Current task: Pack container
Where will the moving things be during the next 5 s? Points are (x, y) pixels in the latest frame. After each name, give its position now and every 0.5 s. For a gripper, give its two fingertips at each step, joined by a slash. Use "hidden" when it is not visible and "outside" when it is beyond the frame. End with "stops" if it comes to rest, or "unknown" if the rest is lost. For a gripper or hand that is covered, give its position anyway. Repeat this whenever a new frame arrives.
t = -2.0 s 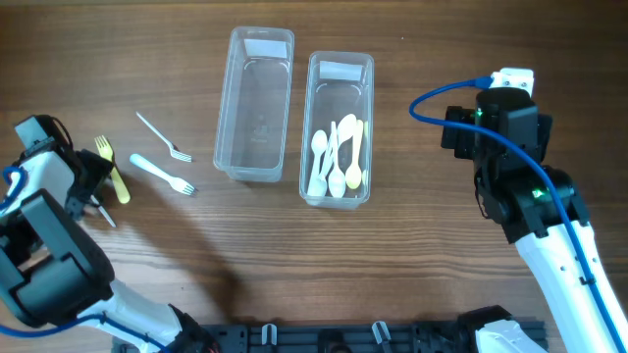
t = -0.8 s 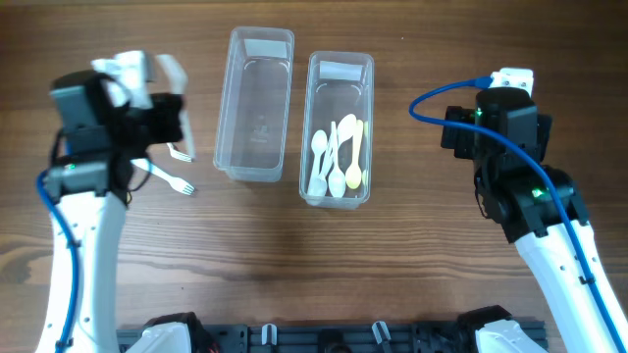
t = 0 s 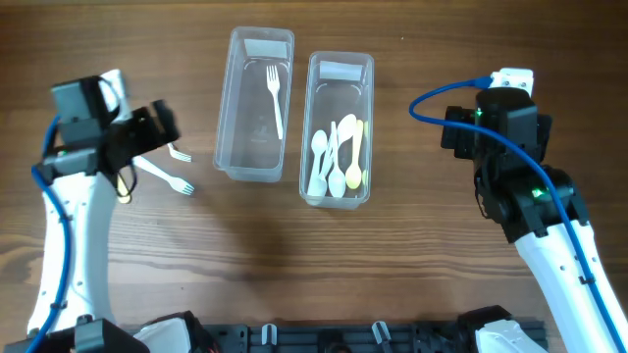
yellow plastic fork: (113, 170) (113, 170) (112, 170) (106, 166) (113, 131) (244, 101) (247, 116) (251, 131) stops
light blue plastic fork: (163, 175) (163, 175) (161, 179) (159, 180) (159, 180) (159, 180) (159, 180) (159, 180) (159, 180) (159, 180) (150, 194)
robot's left gripper: (124, 134)/(170, 116) (87, 173)/(126, 145) (100, 182)/(136, 155) (116, 169)/(117, 169) (92, 123)/(94, 122) (245, 101)/(247, 101) (174, 107)/(218, 95) (121, 201)/(139, 156) (150, 198)/(163, 159) (165, 186)/(171, 172) (164, 190)/(164, 189)

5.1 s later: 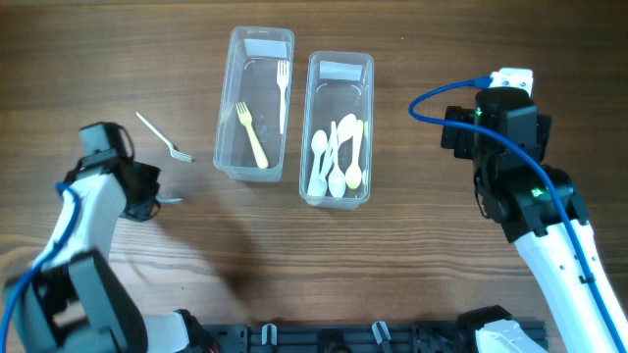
light blue plastic fork: (147, 197) (189, 163) (232, 128) (274, 94) stops
white plastic fork: (165, 139) (165, 139) (165, 139) (165, 139) (165, 140) (165, 141) (180, 125) (206, 99) (247, 123) (263, 136) (266, 137)
robot's left gripper: (151, 193)/(151, 193) (158, 129)/(159, 129) (230, 110)/(231, 110) (178, 109)/(220, 100) (140, 141)/(168, 105) (154, 159)/(170, 130) (160, 153)/(160, 153) (156, 106)/(156, 106) (237, 113)/(251, 117) (152, 93)/(196, 86) (121, 115)/(165, 97)

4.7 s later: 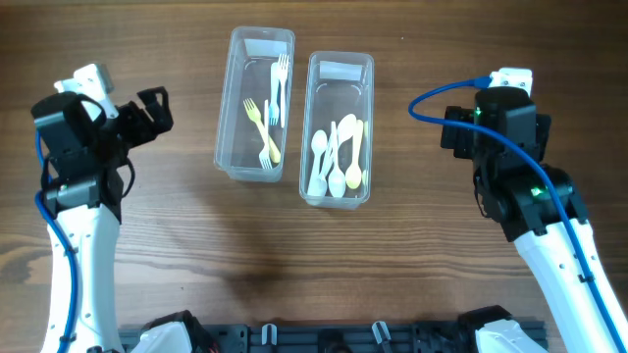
robot's left gripper: (120, 107)/(164, 91) (121, 115)/(165, 97) (121, 115)/(164, 97) (121, 115)/(164, 97) (120, 115)/(164, 97) (120, 115)/(164, 97) (120, 115)/(164, 97) (120, 115)/(164, 97) (120, 115)/(164, 97) (120, 119)/(164, 101) (90, 169)/(165, 175)
robot's right gripper: (460, 111)/(521, 116) (460, 111)/(521, 116) (495, 112)/(564, 124) (625, 234)/outside (537, 189)/(581, 214) (469, 177)/(513, 190) (454, 184)/(509, 183) (448, 185)/(504, 179) stops

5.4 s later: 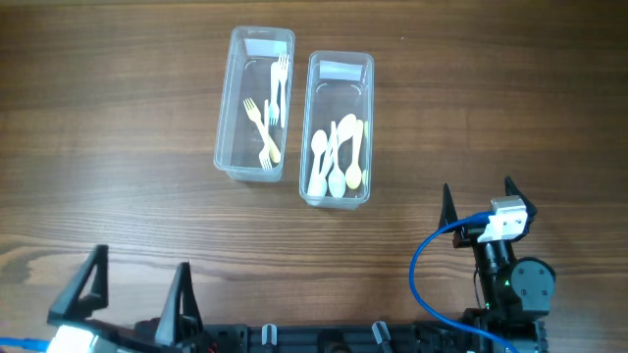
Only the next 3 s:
robot's left gripper: (101, 240)/(180, 256) (158, 193)/(212, 197) (167, 197)/(214, 195) (161, 195)/(213, 197) stops

